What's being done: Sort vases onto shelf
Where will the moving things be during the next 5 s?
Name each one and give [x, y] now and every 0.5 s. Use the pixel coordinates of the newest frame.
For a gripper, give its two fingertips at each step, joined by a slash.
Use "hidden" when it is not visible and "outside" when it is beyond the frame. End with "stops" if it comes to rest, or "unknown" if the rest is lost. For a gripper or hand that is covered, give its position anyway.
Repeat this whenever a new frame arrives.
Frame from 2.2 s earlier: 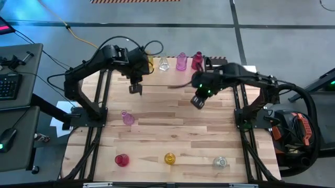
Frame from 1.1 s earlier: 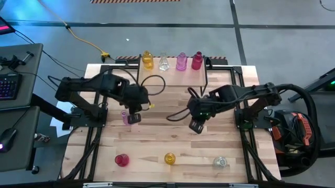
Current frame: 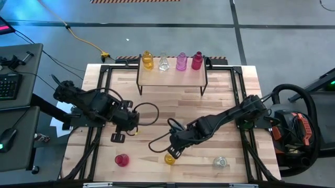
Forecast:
robot's left gripper: [131, 125]/[130, 127] [131, 126]/[131, 127] [132, 125]/[132, 126] [132, 125]/[131, 126] [132, 125]/[132, 126] [132, 125]/[132, 126] [132, 125]/[132, 126] [133, 123]/[132, 125] [134, 121]/[133, 125] [137, 121]/[136, 126] [145, 123]/[144, 129]
robot's right gripper: [175, 146]/[177, 143] [173, 151]/[176, 148] [171, 155]/[173, 152] [170, 159]/[173, 156] [170, 158]/[173, 156] [171, 155]/[171, 155] [171, 155]/[171, 154] [173, 148]/[173, 148] stops

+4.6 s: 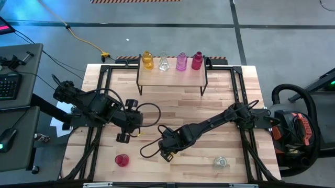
yellow glass vase: [169, 155] [169, 152] [167, 127] [164, 102] [162, 77] [159, 75] [156, 73] [156, 73] [159, 73] [160, 75] [161, 76]
robot's left gripper: [139, 121]/[138, 127] [146, 125]/[145, 131] [143, 122]/[141, 128] [144, 111]/[144, 117] [145, 97]/[146, 103] [140, 84]/[141, 89] [137, 77]/[138, 82] [142, 78]/[143, 83] [144, 75]/[146, 80] stops
robot's right gripper: [172, 147]/[172, 147] [172, 145]/[172, 145] [173, 132]/[173, 132] [171, 103]/[171, 103] [168, 75]/[168, 75] [161, 64]/[161, 64] [160, 70]/[160, 70] [161, 71]/[161, 71] [164, 71]/[164, 71] stops

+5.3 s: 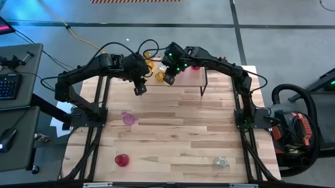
robot's left gripper: [145, 75]/[146, 80] [145, 75]/[146, 80] [145, 75]/[146, 80] [151, 70]/[152, 75] [160, 63]/[161, 68] [165, 69]/[166, 74] [164, 71]/[164, 76] [166, 73]/[166, 77] [164, 72]/[164, 74] [163, 72]/[163, 73] [161, 71]/[161, 72]
robot's right gripper: [166, 73]/[166, 73] [164, 72]/[164, 72] [164, 71]/[165, 70] [164, 68]/[165, 67] [176, 57]/[177, 56] [182, 54]/[183, 52] stops

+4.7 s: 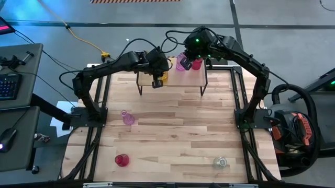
yellow glass vase: [163, 75] [158, 75] [154, 75] [150, 75] stops
robot's left gripper: [163, 72]/[163, 73] [160, 71]/[160, 71] [154, 71]/[154, 71] [149, 71]/[149, 71] [149, 70]/[149, 70] [149, 70]/[150, 72] [148, 70]/[149, 72] [147, 67]/[148, 70] [141, 76]/[142, 79] [133, 87]/[134, 90] [133, 87]/[133, 90]
robot's right gripper: [184, 53]/[185, 52] [184, 53]/[185, 52] [184, 53]/[185, 52] [185, 54]/[185, 52] [185, 54]/[186, 53] [185, 54]/[186, 53] [185, 54]/[186, 53] [185, 54]/[186, 53] [189, 61]/[190, 60] [192, 80]/[193, 79] [189, 97]/[191, 95]

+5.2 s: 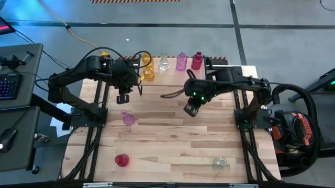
clear glass vase: [220, 162] [220, 162] [220, 162] hidden hidden hidden hidden hidden hidden hidden [214, 152]
robot's left gripper: [133, 87]/[133, 90] [131, 89]/[131, 92] [131, 95]/[131, 98] [131, 99]/[131, 102] [131, 100]/[131, 103] [131, 100]/[131, 103] [131, 99]/[131, 103] stops
robot's right gripper: [189, 104]/[191, 102] [195, 128]/[197, 125] [207, 152]/[209, 149] [213, 168]/[216, 165] [227, 160]/[229, 157] [225, 164]/[227, 161] [225, 163]/[227, 161] [223, 163]/[226, 161] [223, 162]/[224, 161] [222, 160]/[222, 160] [220, 153]/[220, 153]

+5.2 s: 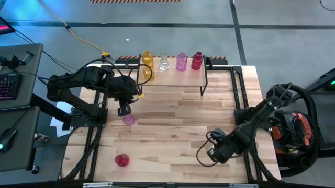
clear glass vase: [214, 152] [202, 135] [189, 108] [175, 78] [168, 70] [168, 73] [167, 74] [167, 75] stops
robot's left gripper: [134, 99]/[134, 102] [133, 97]/[134, 101] [133, 88]/[133, 91] [133, 78]/[134, 81] [132, 75]/[133, 78] stops
robot's right gripper: [217, 149]/[217, 149] [207, 132]/[207, 132] [195, 104]/[195, 104] [184, 72]/[184, 72] [173, 65]/[173, 65] [172, 70]/[172, 70] stops

